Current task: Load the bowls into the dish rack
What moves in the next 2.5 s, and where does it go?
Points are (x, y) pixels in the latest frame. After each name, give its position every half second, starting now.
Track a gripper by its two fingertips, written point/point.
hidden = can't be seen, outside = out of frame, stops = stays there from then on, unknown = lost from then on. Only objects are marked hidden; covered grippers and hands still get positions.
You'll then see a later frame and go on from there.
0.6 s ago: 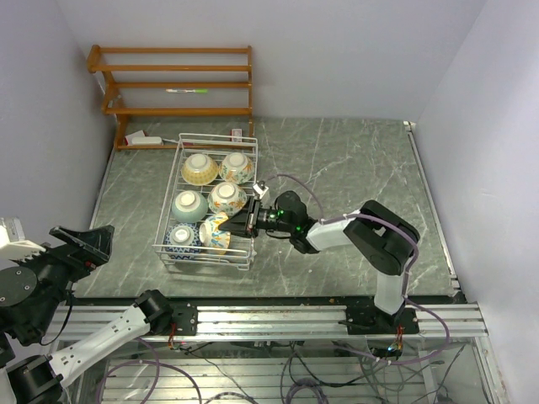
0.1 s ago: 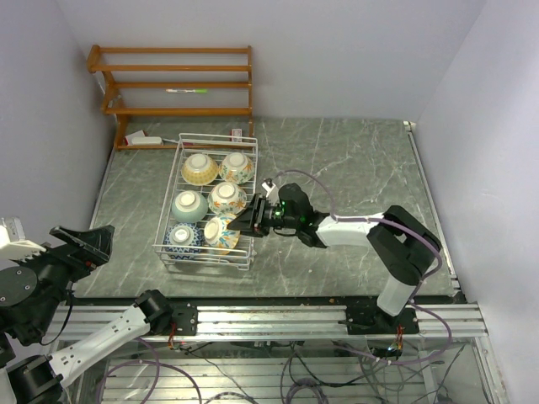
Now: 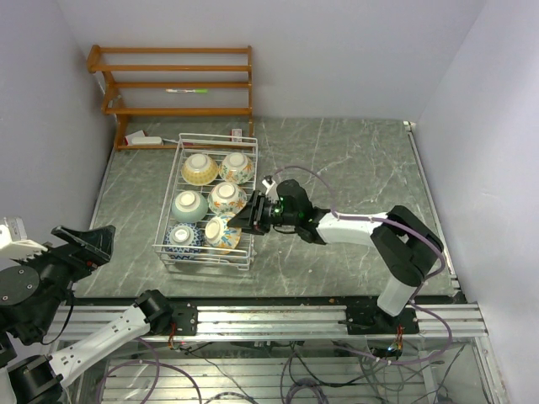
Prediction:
robot's left gripper: (84, 240)/(111, 227) (84, 240)/(111, 227) (84, 240)/(111, 227) (84, 241)/(110, 227) (86, 241)/(114, 227) (120, 232)/(153, 224)
robot's right gripper: (228, 224)/(234, 228) (229, 219)/(240, 222) (227, 218)/(241, 220) (225, 217)/(243, 217) (225, 202)/(252, 199) (271, 192)/(304, 187)

